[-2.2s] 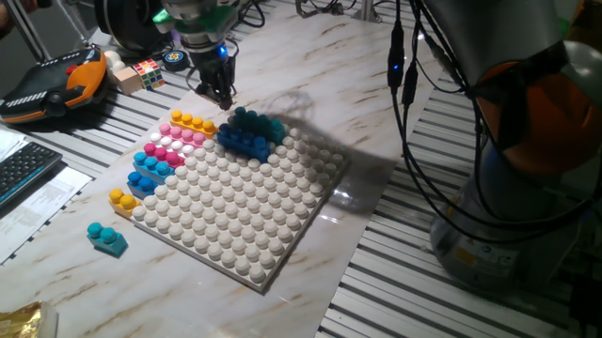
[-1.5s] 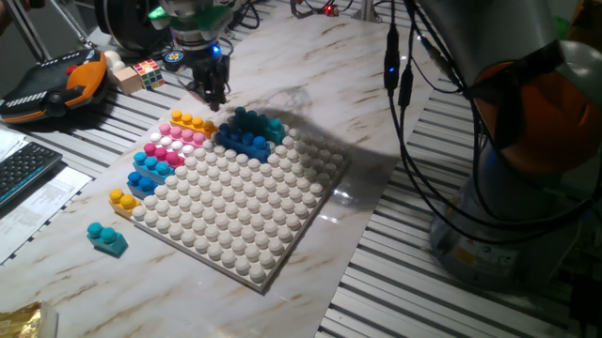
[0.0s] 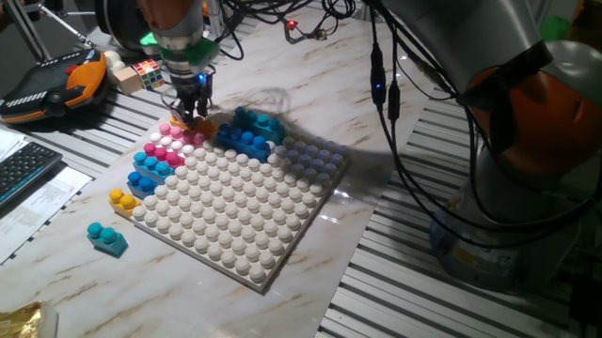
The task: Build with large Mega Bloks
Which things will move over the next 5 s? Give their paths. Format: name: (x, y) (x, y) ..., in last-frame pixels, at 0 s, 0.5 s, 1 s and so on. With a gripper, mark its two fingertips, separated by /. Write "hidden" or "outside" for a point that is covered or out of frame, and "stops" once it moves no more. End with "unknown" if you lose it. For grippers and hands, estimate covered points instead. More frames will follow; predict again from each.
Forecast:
long yellow block: (193, 125) (193, 125) (195, 123) (200, 113) (208, 107) (213, 105) (213, 105) (212, 113) (212, 124) stops
gripper: (192, 125)/(202, 115) (193, 128)/(202, 118) (194, 127)/(200, 120) (197, 114)/(204, 108) (206, 106)/(213, 99) (209, 105)/(217, 99) (209, 105)/(217, 99) (207, 108)/(215, 101) (208, 125)/(217, 118) stops

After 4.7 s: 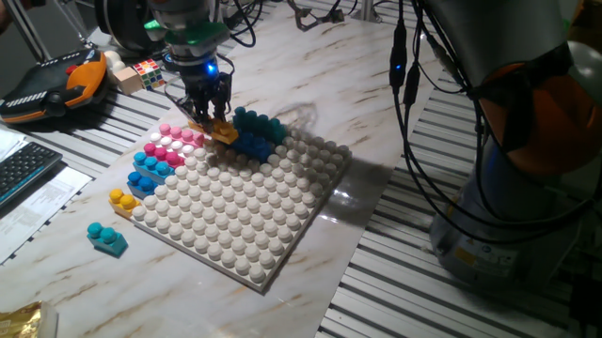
long yellow block: (213, 129) (213, 129) (217, 138) (225, 153) (229, 163) stops
gripper: (209, 129)/(218, 123) (209, 129)/(217, 122) (211, 133)/(220, 126) (217, 149)/(226, 142) (222, 162)/(230, 154) (224, 162)/(232, 154) (225, 166)/(233, 158) (225, 168)/(233, 160) (224, 169)/(232, 161) (215, 165)/(233, 150) (205, 143)/(220, 131)

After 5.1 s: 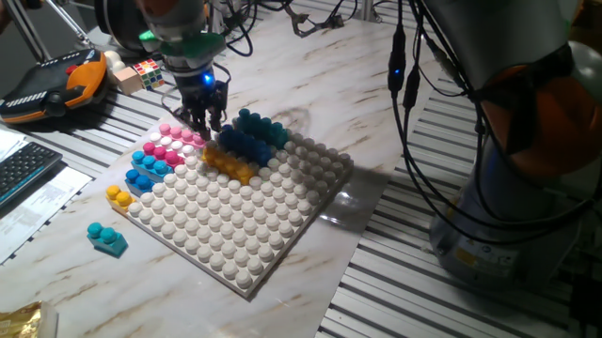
gripper: (205, 137)/(214, 130) (206, 129)/(206, 129) (206, 130)/(206, 130) (206, 130)/(206, 130) (191, 131)/(200, 124) (184, 133)/(193, 125) (181, 135)/(192, 126) (181, 137)/(192, 128) (182, 136)/(192, 126) (182, 138)/(191, 129) (183, 137)/(190, 130)

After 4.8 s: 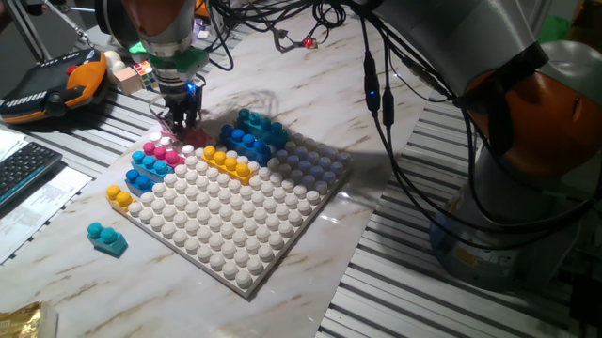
long light pink block: (185, 136) (185, 135) (193, 124) (201, 114) (220, 106) (234, 101) (239, 100) (239, 100) (241, 100) (249, 106) (255, 112)
gripper: (182, 138)/(191, 129) (183, 136)/(190, 130) (186, 127)/(192, 120) (196, 113)/(202, 107) (214, 102)/(221, 96) (232, 99)/(239, 92) (233, 97)/(240, 91) (233, 97)/(240, 91) (233, 97)/(240, 91) (242, 101)/(249, 94) (251, 110)/(258, 104)

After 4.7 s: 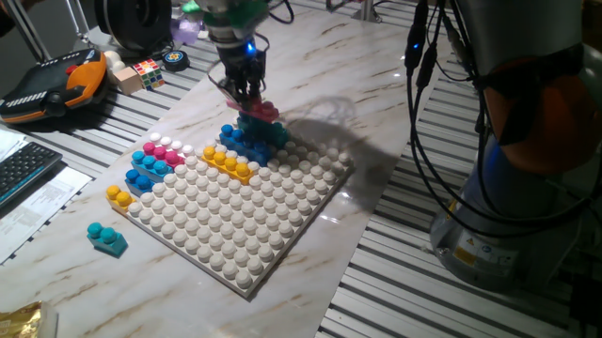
long light pink block: (253, 110) (256, 113) (259, 115) stops
gripper: (247, 105)/(253, 99) (253, 110)/(260, 103) (253, 112)/(260, 106) (252, 115)/(259, 109) (252, 117)/(258, 111) (252, 116)/(258, 110) (251, 115)/(258, 109) (248, 115)/(260, 104) (254, 109)/(257, 105) (259, 107)/(259, 107) (260, 112)/(260, 112)

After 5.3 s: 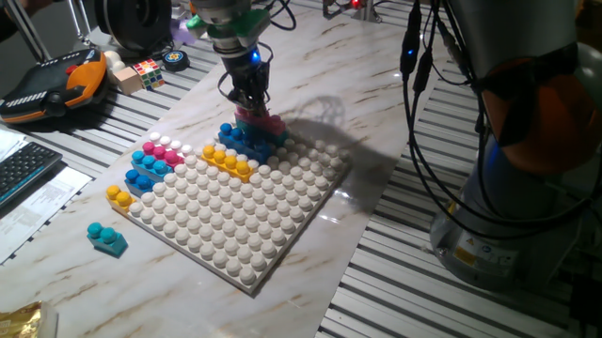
gripper: (259, 111)/(259, 111) (250, 106)/(250, 106) (232, 110)/(232, 110) (220, 113)/(220, 113) (218, 113)/(218, 113) (218, 113)/(218, 113) (207, 119)/(213, 115) (198, 125)/(200, 123) (200, 123)/(200, 123) (192, 125)/(192, 125) (176, 135)/(181, 130)

